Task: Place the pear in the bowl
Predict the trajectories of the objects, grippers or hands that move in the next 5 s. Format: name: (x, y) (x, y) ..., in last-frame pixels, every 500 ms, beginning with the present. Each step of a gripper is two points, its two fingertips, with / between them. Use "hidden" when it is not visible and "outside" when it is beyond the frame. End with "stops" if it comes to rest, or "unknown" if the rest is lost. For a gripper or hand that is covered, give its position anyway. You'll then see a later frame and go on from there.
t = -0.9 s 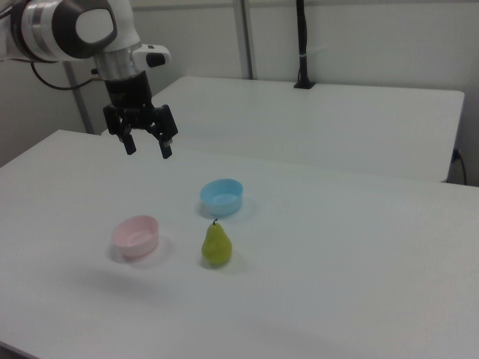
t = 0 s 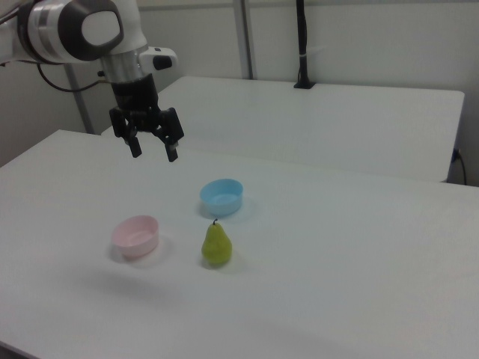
green pear: (217, 245) (217, 245) (217, 245) (218, 245) (219, 245) (219, 237) (216, 222) (184, 188) (147, 179) (122, 192) (128, 210)
gripper: (173, 159)/(140, 156) (205, 175)/(169, 173) (223, 207)/(188, 205) (234, 234)/(199, 233) (233, 247)/(204, 246) (230, 247)/(208, 247) (230, 228)/(207, 228) (209, 188)/(185, 188) (150, 175)/(128, 175) (131, 199)/(110, 199) (141, 220)/(120, 219)

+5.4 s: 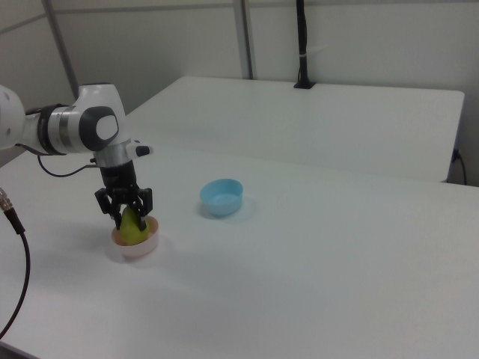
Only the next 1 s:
gripper: (142, 229)/(122, 228) (147, 226)/(120, 225) (153, 185)/(122, 184)

